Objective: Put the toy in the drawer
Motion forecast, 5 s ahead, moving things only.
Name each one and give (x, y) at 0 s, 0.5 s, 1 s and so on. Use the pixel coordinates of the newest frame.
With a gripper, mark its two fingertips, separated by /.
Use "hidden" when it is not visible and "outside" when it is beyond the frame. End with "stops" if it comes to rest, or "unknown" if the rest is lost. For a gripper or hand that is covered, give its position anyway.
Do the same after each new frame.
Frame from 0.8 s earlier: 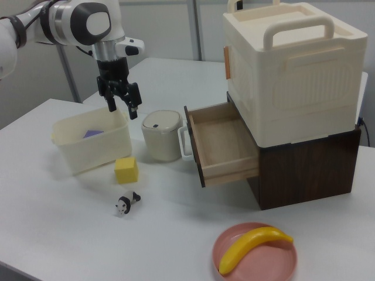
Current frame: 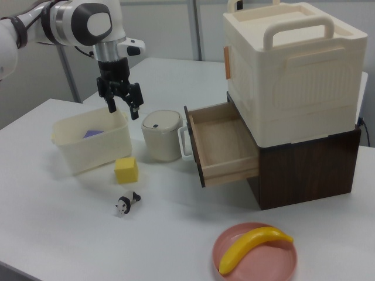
panda toy: (128, 202) (128, 202) (128, 202) (128, 202) (128, 202) (131, 176) (138, 131) (187, 112) (215, 135) (231, 149) (232, 150)
black robot gripper: (112, 111)/(135, 118) (105, 131)/(130, 137) (97, 151)/(124, 155) (100, 172)/(127, 176) (112, 195)/(137, 197) (121, 180)/(141, 181) (128, 135)/(139, 137) (178, 115)/(189, 118) (203, 137)/(212, 142) (200, 143)/(211, 150) (160, 126)/(178, 134)

